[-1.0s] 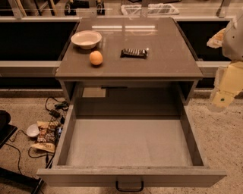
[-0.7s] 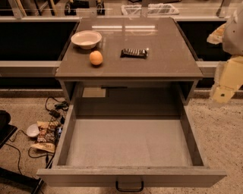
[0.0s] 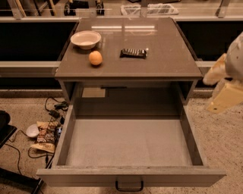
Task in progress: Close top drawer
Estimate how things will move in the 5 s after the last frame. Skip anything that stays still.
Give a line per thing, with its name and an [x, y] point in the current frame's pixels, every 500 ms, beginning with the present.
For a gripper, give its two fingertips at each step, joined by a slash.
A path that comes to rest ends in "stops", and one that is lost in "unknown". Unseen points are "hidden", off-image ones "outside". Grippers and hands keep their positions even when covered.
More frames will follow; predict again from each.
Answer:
grey top drawer with black handle: [130, 136] [130, 136] [130, 136] [130, 136] [130, 136] [130, 136] [130, 136] [130, 135] [130, 130] [130, 125] [129, 122]
robot gripper with yellow fingers: [208, 110]/[205, 81] [208, 138]/[206, 127] [207, 177]/[206, 167] [207, 189]/[205, 180] [201, 192]/[198, 188] [191, 192]/[189, 192] [178, 192]/[176, 192] [167, 192]/[165, 189] [162, 191]/[159, 183] [160, 186]/[158, 177] [154, 174]/[156, 164]

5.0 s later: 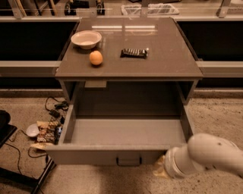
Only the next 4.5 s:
grey top drawer with black handle: [129, 122] [129, 108] [128, 100] [128, 100] [128, 98] [128, 96] stops
robot gripper with yellow fingers: [154, 174]/[156, 164] [153, 162]/[152, 156] [151, 144]/[151, 139] [151, 139]/[151, 135] [153, 132]/[152, 128] [155, 124]/[155, 120] [159, 120]/[159, 116] [161, 120]/[161, 116] [160, 125]/[159, 121] [166, 135]/[165, 130]

